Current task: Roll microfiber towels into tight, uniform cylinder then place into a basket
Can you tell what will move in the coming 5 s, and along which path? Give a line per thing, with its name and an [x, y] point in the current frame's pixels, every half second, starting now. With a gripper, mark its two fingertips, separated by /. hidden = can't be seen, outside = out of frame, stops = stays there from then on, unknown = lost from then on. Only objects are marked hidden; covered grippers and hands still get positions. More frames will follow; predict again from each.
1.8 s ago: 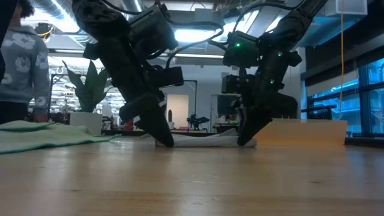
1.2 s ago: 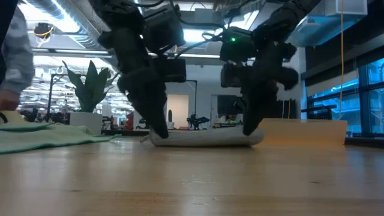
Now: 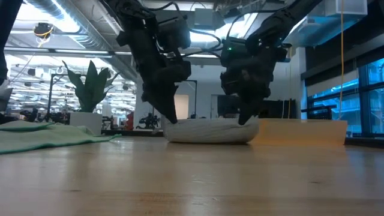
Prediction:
white waffle towel: [209, 131] [212, 132] [216, 128] [223, 127] [229, 128] [232, 130] [235, 132] [234, 134] [232, 135] [230, 137] [230, 138]
robot's left gripper: [174, 122]/[174, 122] [171, 122]/[171, 122] [178, 116]/[178, 116] [186, 114]/[186, 114] [187, 117]/[187, 117] [193, 118]/[193, 118] [197, 128]/[197, 128] [198, 130]/[198, 130] [198, 130]/[198, 130] [195, 138]/[195, 138] [194, 141]/[194, 141]
robot's right gripper: [243, 124]/[243, 124] [251, 128]/[251, 129] [246, 111]/[246, 111] [262, 110]/[262, 111] [259, 121]/[259, 121] [268, 123]/[268, 123] [270, 126]/[271, 127] [266, 129]/[267, 129] [264, 129]/[265, 129] [259, 139]/[259, 139] [258, 141]/[260, 141]

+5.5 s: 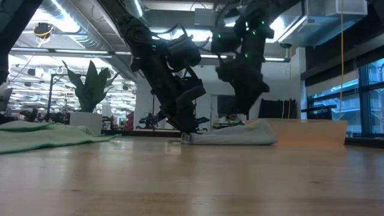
white waffle towel: [230, 136] [230, 136] [230, 137] [230, 137] [228, 136] [227, 136] [225, 137] [224, 136] [224, 137] [223, 137] [221, 136]
robot's left gripper: [193, 141]/[193, 141] [193, 142]/[193, 142] [193, 142]/[193, 142] [192, 142]/[194, 141] [197, 106]/[198, 104] [199, 129]/[200, 129] [190, 136]/[191, 136] stops
robot's right gripper: [239, 111]/[244, 113] [229, 127]/[232, 130] [231, 136]/[234, 138] [231, 136]/[235, 138] [231, 136]/[235, 138] [231, 135]/[235, 138] [232, 134]/[235, 138] [231, 126]/[229, 128] [240, 146]/[235, 143] [237, 147]/[235, 145] [235, 146]/[235, 146]

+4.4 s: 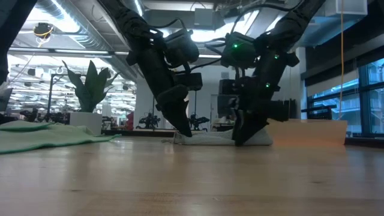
white waffle towel: [223, 137] [221, 136] [221, 135] [226, 135] [235, 134] [238, 135] [237, 136] stops
robot's left gripper: [189, 137]/[190, 137] [189, 137]/[190, 137] [192, 134]/[191, 135] [191, 118]/[191, 119] [189, 115]/[188, 116] [191, 110]/[190, 110] [207, 115]/[206, 116] [202, 123]/[201, 124] [200, 141]/[199, 142] stops
robot's right gripper: [239, 148]/[236, 146] [235, 146]/[235, 146] [235, 147]/[235, 147] [239, 140]/[239, 140] [242, 119]/[242, 119] [246, 140]/[246, 140] [242, 141]/[242, 141] [242, 141]/[242, 141] [239, 138]/[242, 143] [228, 113]/[231, 120] [249, 86]/[247, 93]

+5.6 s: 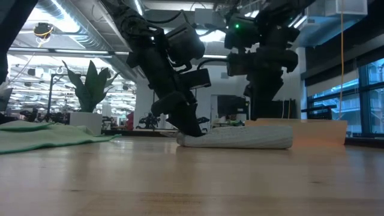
robot's left gripper: [199, 143]/[198, 144] [199, 142]/[198, 144] [199, 142]/[198, 144] [199, 142]/[198, 144] [199, 142]/[198, 144] [199, 142]/[198, 144] [199, 143]/[198, 144] [199, 143]/[198, 144] [199, 142]/[199, 143] [202, 114]/[202, 115] [203, 132]/[202, 133]
robot's right gripper: [255, 118]/[253, 120] [259, 129]/[258, 132] [266, 142]/[265, 144] [271, 139]/[269, 142] [266, 98]/[262, 106] [261, 127]/[257, 131] [250, 129]/[248, 132] [252, 130]/[252, 134] [263, 141]/[262, 145] stops

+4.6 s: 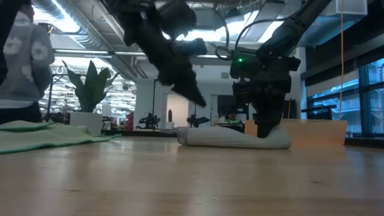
white waffle towel: [235, 138] [235, 139] [236, 138] [236, 137] [236, 138] [235, 138] [239, 136] [247, 134] [254, 134] [260, 135] [266, 134]
robot's left gripper: [205, 105]/[205, 105] [202, 139]/[201, 140] [198, 150]/[197, 152] [198, 150]/[196, 152] [198, 151]/[196, 152] [198, 151]/[197, 152] [199, 147]/[198, 148] [190, 130]/[189, 131] [195, 115]/[193, 116] [200, 111]/[198, 112] [211, 123]/[209, 124]
robot's right gripper: [262, 142]/[261, 146] [261, 142]/[261, 146] [254, 127]/[252, 131] [253, 134]/[247, 134] [255, 148]/[250, 146] [254, 148]/[251, 146] [254, 145]/[254, 145] [257, 129]/[257, 129] [252, 116]/[252, 117] [269, 127]/[270, 127] [262, 127]/[262, 127]

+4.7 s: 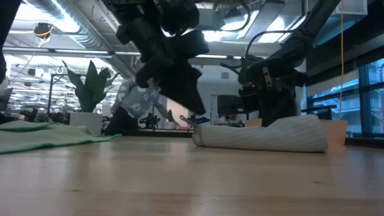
white waffle towel: [262, 136] [268, 134] [275, 132] [280, 130] [280, 130] [280, 140] [279, 139] [279, 139] stops
robot's left gripper: [204, 113]/[202, 114] [209, 132]/[207, 134] [222, 122]/[221, 124] [233, 128]/[232, 130] [231, 131]/[231, 131] [229, 133]/[229, 133] [225, 135]/[225, 135] [227, 129]/[227, 129] [240, 112]/[240, 113] [247, 118]/[247, 118] [245, 135]/[245, 135]
robot's right gripper: [265, 128]/[265, 129] [263, 116]/[263, 117] [266, 112]/[266, 113] [264, 111]/[264, 112] [261, 111]/[261, 112] [264, 102]/[266, 111] [262, 81]/[263, 90] [282, 125]/[283, 127] [291, 148]/[292, 148] [287, 148]/[288, 149] [288, 140]/[289, 140]

